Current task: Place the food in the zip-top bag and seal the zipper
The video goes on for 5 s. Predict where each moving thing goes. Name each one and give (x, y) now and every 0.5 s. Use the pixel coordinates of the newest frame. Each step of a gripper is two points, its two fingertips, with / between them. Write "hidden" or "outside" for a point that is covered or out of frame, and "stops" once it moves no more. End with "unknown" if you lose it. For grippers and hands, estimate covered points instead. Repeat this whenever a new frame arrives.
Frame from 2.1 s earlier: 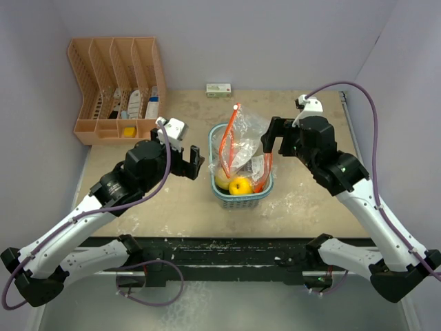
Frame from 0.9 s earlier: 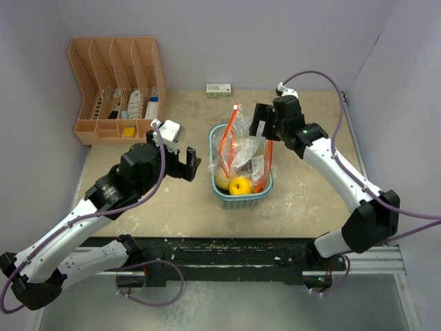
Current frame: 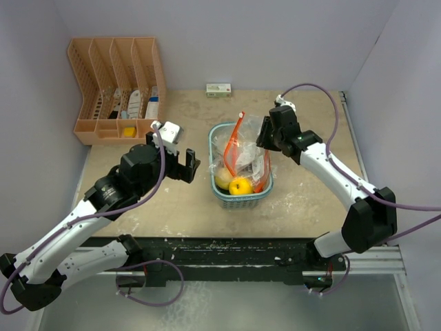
clear zip bag with orange zipper and white slider: (240, 143) (247, 135) (291, 123) (265, 105) (192, 114) (152, 145) (150, 162) (148, 165) (148, 165) (149, 170) (156, 161)
clear zip bag with orange zipper: (248, 161) (254, 153) (293, 142) (276, 125) (211, 129) (174, 158) (181, 176) (182, 188) stops
robot's left gripper: (174, 149)/(199, 160) (174, 149)/(199, 160) (174, 149)/(198, 161) (144, 145)/(172, 152) (96, 140)/(128, 142) (96, 140)/(129, 142) (120, 142)/(151, 147) (119, 141)/(150, 146) (98, 142)/(130, 142) (91, 143)/(123, 141) (87, 145)/(119, 143)
robot's right gripper: (258, 141)/(267, 143) (269, 130)/(270, 130) (309, 119)/(310, 119) (288, 100)/(288, 100) (196, 105)/(196, 105) (167, 140)/(167, 139) (171, 147)/(191, 144) (162, 167)/(185, 156) (139, 168)/(160, 159) (130, 164)/(154, 159) (154, 174)/(155, 174)

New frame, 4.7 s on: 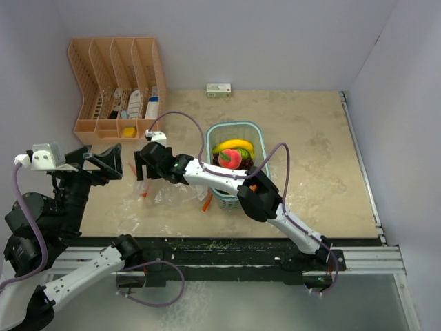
clear zip bag with orange zipper and white slider: (149, 174) (162, 150) (171, 138) (179, 134) (183, 132) (179, 136) (174, 142) (172, 147) stops
robot's left gripper: (88, 144)/(119, 143) (87, 145)/(119, 143) (101, 142)/(130, 145) (132, 147)/(151, 153) (146, 148)/(158, 153) (157, 144)/(171, 150) (154, 142)/(170, 150) (155, 138)/(172, 147) (127, 148)/(149, 166) (147, 145)/(169, 164) (156, 141)/(176, 158)
robot's right gripper: (138, 173)/(160, 169) (158, 169)/(158, 169) (188, 136)/(188, 136) (184, 144)/(184, 144) (186, 143)/(186, 143) (181, 151)/(181, 152) (179, 156)/(178, 156) (177, 163)/(177, 163) (176, 159)/(176, 159) (176, 158)/(176, 158) (176, 163)/(176, 163)

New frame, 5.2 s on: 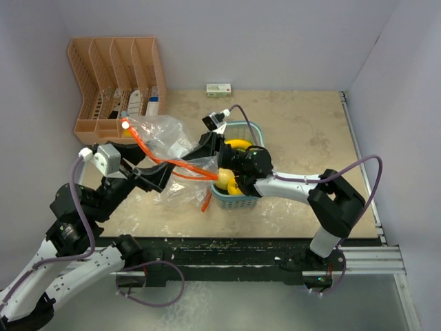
clear zip bag with orange zipper and white slider: (170, 146) (173, 149) (147, 139) (161, 144) (174, 154) (178, 156) (182, 157) (198, 147) (207, 144) (200, 152) (199, 153)
robot's left gripper: (159, 140)/(178, 156) (171, 149)/(172, 150) (152, 144)/(152, 144) (169, 145)/(169, 145) (175, 151)/(175, 151) (177, 153)/(177, 153) (178, 156)/(178, 156) (169, 158)/(180, 165) (158, 155)/(183, 167) (173, 146)/(194, 153) (183, 146)/(201, 152)
robot's right gripper: (176, 164)/(176, 164) (175, 165)/(175, 165) (187, 165)/(183, 164) (202, 146)/(219, 138) (210, 159)/(225, 146) (187, 168)/(198, 153) (187, 156)/(189, 154) (219, 140)/(220, 140) (226, 139)/(226, 139) (222, 141)/(222, 141) (221, 141)/(221, 141)

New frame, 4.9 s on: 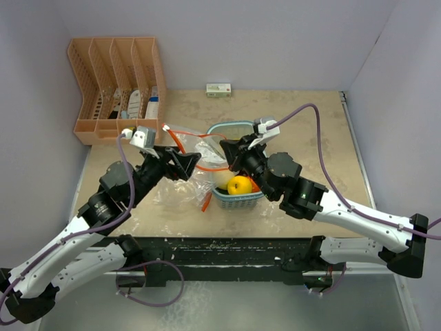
clear zip bag with orange zipper and white slider: (199, 153) (199, 152) (183, 150) (165, 166) (155, 164) (151, 161) (151, 161) (152, 162) (159, 159) (168, 150) (175, 155)
red-orange peach: hidden (230, 159) (230, 159) (230, 159) (230, 159) (230, 159) (230, 159) (234, 157) (227, 151) (191, 178) (189, 159)
robot's left gripper: (181, 147)/(200, 153) (198, 147)/(198, 147) (179, 153)/(179, 153) (164, 155)/(164, 155) (153, 154)/(153, 154) (151, 152)/(151, 152) (151, 152)/(151, 152) (152, 153)/(152, 153) (162, 150)/(162, 150) (173, 143)/(173, 143) (173, 150)/(173, 150)
robot's right gripper: (221, 141)/(221, 140) (223, 140)/(224, 140) (236, 146)/(236, 146) (213, 168)/(232, 155) (225, 155)/(251, 149) (218, 150)/(241, 146) (219, 157)/(242, 155) (224, 156)/(244, 154) (216, 154)/(231, 144) (181, 191)/(187, 174) (177, 156)/(195, 146)

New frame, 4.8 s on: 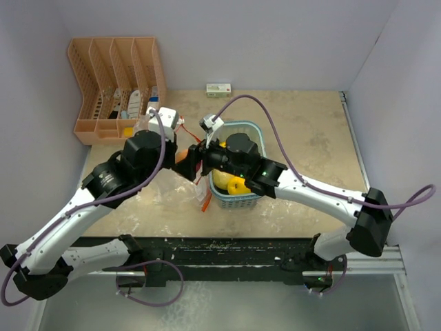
clear zip bag with orange zipper and white slider: (172, 150) (180, 162) (188, 172) (189, 172) (189, 172) (187, 168) (186, 164) (187, 165) (183, 160) (174, 159) (169, 160)
red-orange peach: (188, 161) (190, 158) (192, 157) (196, 165) (199, 170) (195, 166) (192, 163) (194, 166) (192, 159) (172, 163) (163, 165)
robot's left gripper: (177, 145)/(177, 145) (172, 165)/(172, 165) (186, 165)/(186, 165) (187, 163)/(187, 163) (186, 164)/(186, 164) (172, 169)/(172, 169) (179, 175)/(179, 175) (177, 158)/(177, 158) (181, 172)/(181, 172) (168, 165)/(168, 165) (161, 164)/(161, 164)
robot's right gripper: (174, 166)/(189, 153) (178, 148)/(198, 140) (180, 159)/(202, 148) (196, 163)/(218, 152) (211, 171)/(221, 167) (219, 136)/(219, 136) (200, 146)/(200, 146) (204, 158)/(204, 158) (197, 150)/(199, 149) (213, 167)/(236, 157) (224, 188)/(248, 181)

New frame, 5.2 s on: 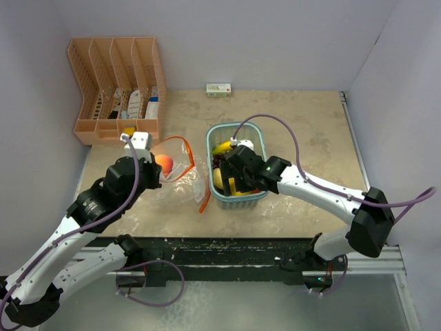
clear zip bag with orange zipper and white slider: (168, 161) (170, 162) (175, 166) (178, 170) (184, 174) (189, 174) (190, 174) (190, 173) (188, 176) (187, 175) (187, 168)
red-orange peach: (162, 165) (164, 166) (172, 168) (181, 170) (189, 174) (195, 179) (196, 180) (196, 182) (194, 186) (193, 186) (193, 180)
yellow apple: (239, 186) (243, 183) (207, 151) (191, 152) (197, 158) (202, 169) (203, 168) (201, 166) (195, 166) (191, 166) (190, 162)
robot's left gripper: (160, 166)/(160, 166) (162, 167)/(162, 167) (168, 167)/(168, 167) (176, 169)/(176, 169) (186, 169)/(186, 169) (188, 169)/(188, 169) (189, 171)/(189, 171) (189, 172)/(189, 172) (191, 173)/(191, 173) (191, 173)/(191, 173) (188, 167)/(188, 167)
robot's right gripper: (226, 190)/(250, 184) (231, 182)/(251, 178) (198, 156)/(213, 145) (177, 157)/(192, 148) (182, 156)/(202, 150) (187, 161)/(212, 156) (196, 160)/(222, 154) (215, 166)/(231, 163) (200, 159)/(213, 157) (205, 156)/(220, 153) (203, 158)/(216, 155)

